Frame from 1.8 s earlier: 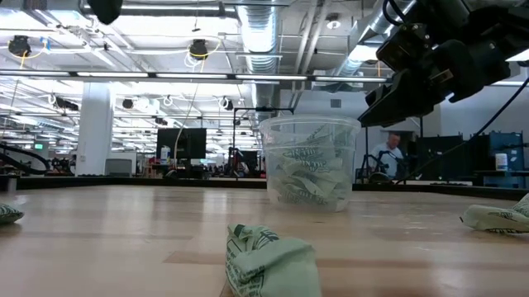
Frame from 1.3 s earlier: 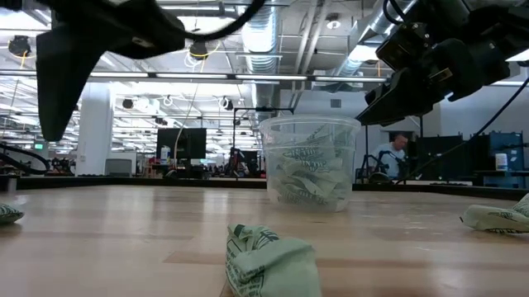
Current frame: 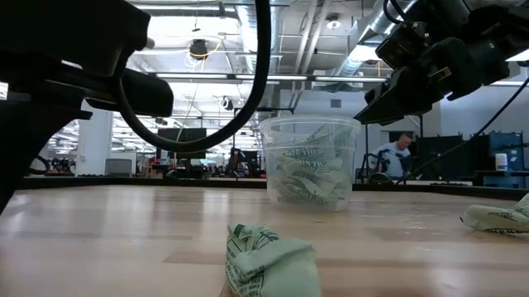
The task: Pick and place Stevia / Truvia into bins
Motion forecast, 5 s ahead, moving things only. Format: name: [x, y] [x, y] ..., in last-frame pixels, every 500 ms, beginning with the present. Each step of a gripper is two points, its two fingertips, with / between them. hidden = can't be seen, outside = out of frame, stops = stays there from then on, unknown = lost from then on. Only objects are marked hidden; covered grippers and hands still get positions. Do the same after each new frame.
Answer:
green sweetener packet: hidden [96, 139] [217, 120] [313, 105] [328, 141] stops
robot's left gripper: outside [95, 148]/[95, 148] [282, 108]/[282, 108] [314, 111]/[314, 111] [315, 112]/[314, 111] [255, 82]/[253, 79] [249, 2]/outside [261, 37]/[256, 33] [214, 58]/[210, 55] [209, 56]/[207, 54] [224, 55]/[224, 55]
robot's right gripper: [359, 119]/[354, 121] [359, 119]/[354, 121] [359, 119]/[354, 121] [359, 119]/[354, 122] [358, 119]/[355, 122] [352, 107]/[350, 112] [373, 38]/[367, 51] [429, 3]/[419, 21] [424, 48]/[421, 62] outside outside

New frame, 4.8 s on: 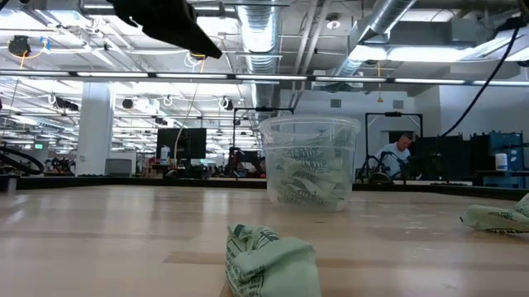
green sweetener packet: hidden hidden hidden hidden hidden hidden hidden hidden [353, 50] [326, 76] [316, 98]
robot's left gripper: [221, 56]/[220, 55] [229, 69]/[228, 70] [233, 85]/[233, 86] [237, 81]/[236, 80] stops
robot's right gripper: outside outside outside outside outside outside outside outside [344, 56]/[344, 56] [322, 79]/[322, 81] [340, 78]/[339, 86]

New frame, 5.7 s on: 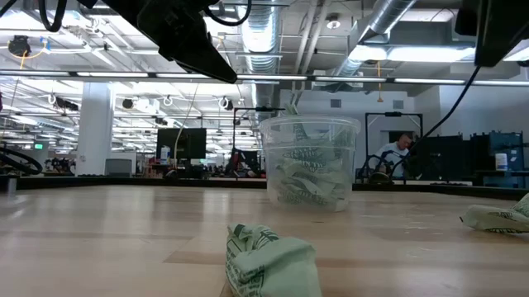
green sweetener packet: [502, 217] [499, 216] [497, 215] [494, 214] [417, 133] [342, 77] [321, 108] [324, 125] stops
robot's right gripper: [496, 52]/[487, 68] outside [527, 213]/[517, 210] [519, 212]/[512, 210] [489, 165]/[489, 165] [351, 77]/[352, 77] [335, 105]/[335, 106] [438, 86]/[432, 90] outside outside outside

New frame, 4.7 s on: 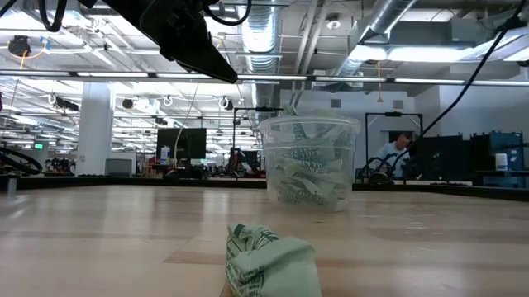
green sweetener packet: hidden hidden hidden hidden hidden hidden [329, 88] [339, 112] [342, 120] stops
robot's left gripper: [237, 79]/[237, 78] [237, 79]/[236, 78] [237, 80]/[236, 78] [237, 80]/[236, 78] [237, 79]/[237, 78] [237, 80]/[236, 78] [236, 81]/[236, 80] [236, 81]/[236, 80] [237, 77]/[236, 76] outside outside
robot's right gripper: outside outside outside outside outside [433, 94]/[433, 94] [344, 89]/[344, 89] [345, 101]/[343, 102] [407, 29]/[403, 31] outside outside

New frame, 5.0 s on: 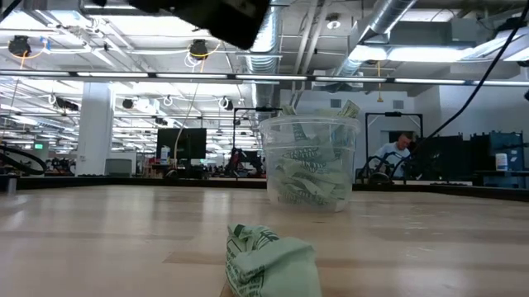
green sweetener packet: [301, 130] hidden hidden hidden hidden hidden [301, 130] [301, 133] [302, 141] stops
green sweetener packet: [271, 264] [271, 264] [271, 264] [268, 264] [270, 265] [301, 222] [269, 105] [293, 109] [297, 131] [300, 134] [301, 131]
robot's left gripper: outside [284, 92]/[248, 87] [309, 163]/[198, 183] [282, 243]/[130, 279] [298, 266]/[214, 292] [245, 264]/[240, 266] [253, 93]/[253, 93] [289, 107]/[288, 107] [288, 136]/[286, 135] [282, 126]/[275, 124] [246, 78]/[240, 73]
robot's right gripper: outside outside outside outside [527, 111]/[527, 111] [527, 111]/[527, 111] [527, 111]/[527, 111] outside/[527, 110] [527, 110]/[527, 110] outside/[527, 110] outside

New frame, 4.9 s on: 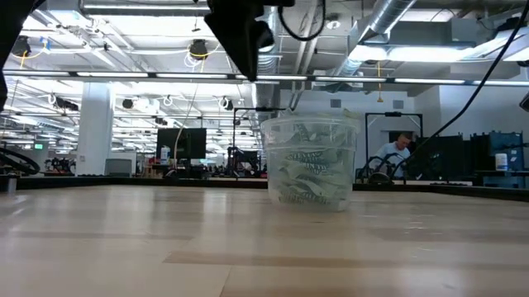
robot's left gripper: [255, 82]/[249, 77] [246, 70]/[242, 64] [291, 53]/[291, 47] [298, 52]/[297, 46] [288, 57]/[286, 51] [245, 67]/[242, 60] [238, 53]/[234, 47] [239, 44]/[234, 38] [225, 26]/[215, 15] [208, 26]/[190, 13] [217, 36]/[184, 5]
robot's right gripper: outside outside outside outside outside outside [527, 81]/[527, 81] [527, 81]/[527, 81] [522, 82]/[522, 82] [513, 82]/[513, 82] [514, 91]/[514, 91]

